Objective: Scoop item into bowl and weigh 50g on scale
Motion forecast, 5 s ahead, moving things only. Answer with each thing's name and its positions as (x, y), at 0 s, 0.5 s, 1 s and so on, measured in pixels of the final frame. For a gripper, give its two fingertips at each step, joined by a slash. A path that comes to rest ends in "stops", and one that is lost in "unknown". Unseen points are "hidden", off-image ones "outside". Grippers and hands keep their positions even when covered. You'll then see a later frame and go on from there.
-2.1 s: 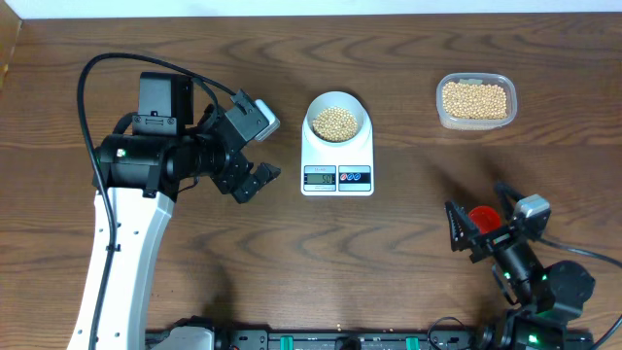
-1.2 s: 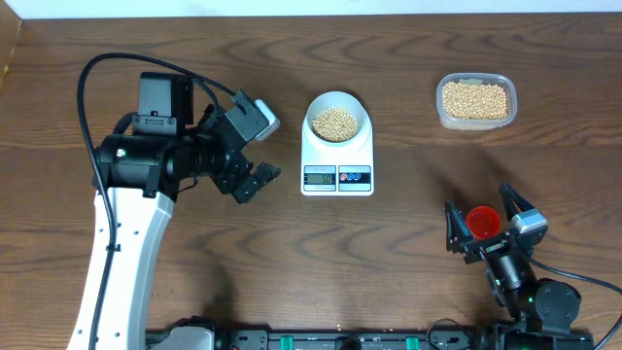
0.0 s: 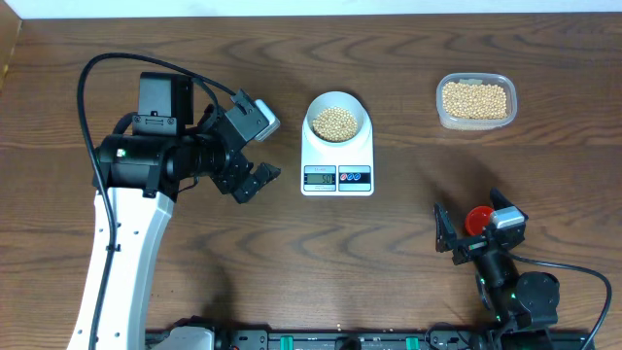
robot's left gripper: (246, 131)/(276, 173) (246, 131)/(276, 173) (246, 131)/(276, 173) (245, 135)/(276, 176) (243, 129)/(276, 173) (237, 150)/(278, 190) (225, 170)/(272, 196) (211, 190)/(259, 205) (205, 195)/(253, 204) (197, 194)/(246, 201) (194, 194)/(244, 201)

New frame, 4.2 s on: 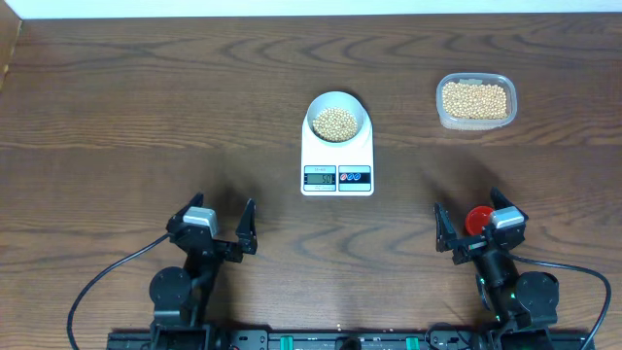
robot's right gripper: (437, 204)/(487, 191) (437, 204)/(487, 191) (437, 204)/(487, 191) (437, 204)/(487, 191) (447, 199)/(500, 191) (476, 191)/(532, 196) stops

